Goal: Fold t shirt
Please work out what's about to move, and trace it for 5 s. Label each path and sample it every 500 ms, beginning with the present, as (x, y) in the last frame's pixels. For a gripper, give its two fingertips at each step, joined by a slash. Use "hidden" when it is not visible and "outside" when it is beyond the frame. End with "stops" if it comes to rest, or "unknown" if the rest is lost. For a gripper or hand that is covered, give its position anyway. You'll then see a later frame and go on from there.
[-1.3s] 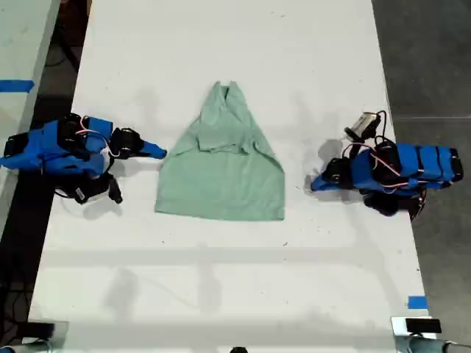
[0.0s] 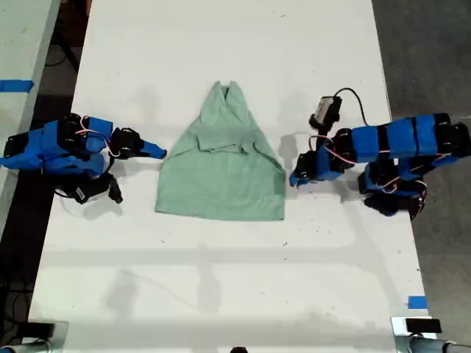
robot's left gripper: (166, 154)/(166, 154) (166, 154)/(166, 154) (166, 154)/(166, 154) (166, 154)/(166, 154) (166, 154)/(166, 154) (166, 157)/(167, 157) (163, 166)/(166, 164) stops
robot's right gripper: (294, 179)/(297, 180) (285, 186)/(294, 187) (266, 178)/(267, 178) (220, 185)/(225, 185) (268, 180)/(268, 181) (307, 186)/(308, 186) (311, 180)/(311, 180) stops

